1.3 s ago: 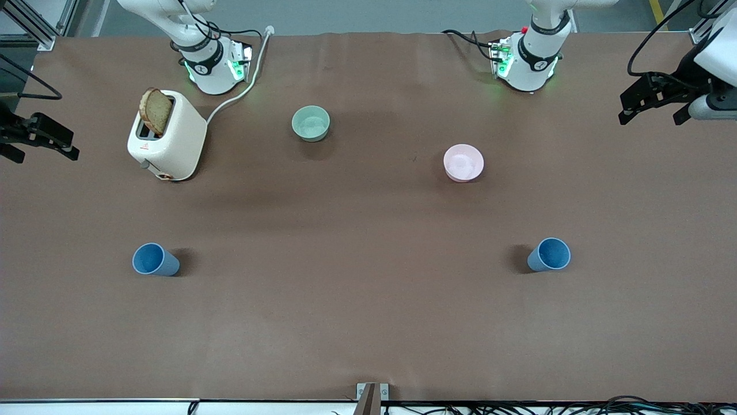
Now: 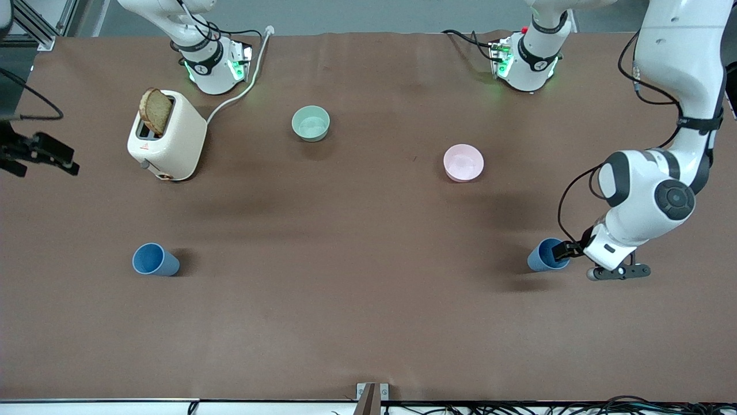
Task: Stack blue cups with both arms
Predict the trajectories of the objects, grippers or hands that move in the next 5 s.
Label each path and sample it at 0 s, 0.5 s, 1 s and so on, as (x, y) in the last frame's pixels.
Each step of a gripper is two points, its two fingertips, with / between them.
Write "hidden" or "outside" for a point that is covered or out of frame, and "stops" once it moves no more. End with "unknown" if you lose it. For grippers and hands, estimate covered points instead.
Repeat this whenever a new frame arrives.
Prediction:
blue cup: (155, 261) (155, 261) (155, 261) (155, 261) (153, 261) (155, 255) (222, 215) (313, 182) (362, 175) (377, 178) (379, 180)
blue cup: (549, 255) (549, 255) (483, 246) (413, 228) (373, 200) stops
robot's left gripper: (558, 259)/(590, 257) (560, 260)/(572, 259) (538, 264)/(540, 264) (410, 223)/(411, 223) (384, 196)/(386, 195) (403, 207)/(431, 198) (509, 199)/(557, 191) (599, 162)/(654, 162) (614, 142)/(665, 142) stops
robot's right gripper: (27, 172)/(76, 171) (61, 227)/(102, 227) (98, 249)/(131, 249) (125, 256)/(150, 256) (138, 259)/(140, 260) (131, 258)/(133, 258) (201, 218)/(203, 218) (306, 171)/(308, 171) (345, 170)/(347, 171) (360, 173)/(362, 174) (359, 175)/(361, 176)

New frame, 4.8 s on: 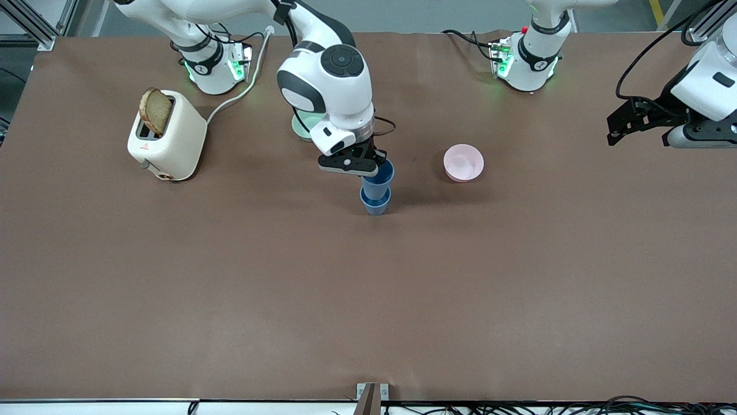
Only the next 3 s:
robot's left gripper: (610, 142)/(661, 143) (614, 143)/(665, 143) (621, 144)/(672, 143) (621, 144)/(672, 142) (621, 143)/(672, 142) (623, 144)/(674, 143) (629, 145)/(680, 143)
robot's right gripper: (361, 174)/(363, 174) (365, 177)/(367, 177) (358, 180)/(373, 181) (310, 196)/(346, 200) (234, 201)/(274, 206) (103, 188)/(148, 194) (27, 142)/(75, 146)

